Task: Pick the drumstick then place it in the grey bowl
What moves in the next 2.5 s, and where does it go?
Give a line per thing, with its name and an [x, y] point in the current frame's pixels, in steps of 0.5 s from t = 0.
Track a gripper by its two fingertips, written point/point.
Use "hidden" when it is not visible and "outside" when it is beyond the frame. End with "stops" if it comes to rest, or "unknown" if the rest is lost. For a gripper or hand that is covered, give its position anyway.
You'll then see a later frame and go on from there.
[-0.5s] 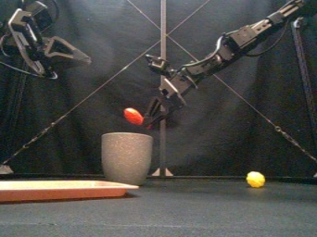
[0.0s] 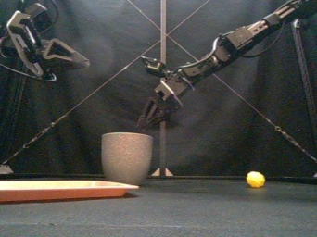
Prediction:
left gripper: [89, 63]/[88, 66] [90, 62]/[89, 65] [91, 62]/[90, 65] [92, 59]/[91, 62] stops
right gripper: [138, 126]/[142, 129] [162, 97]/[164, 102] [186, 68]/[186, 74] [197, 56]/[196, 64] stops

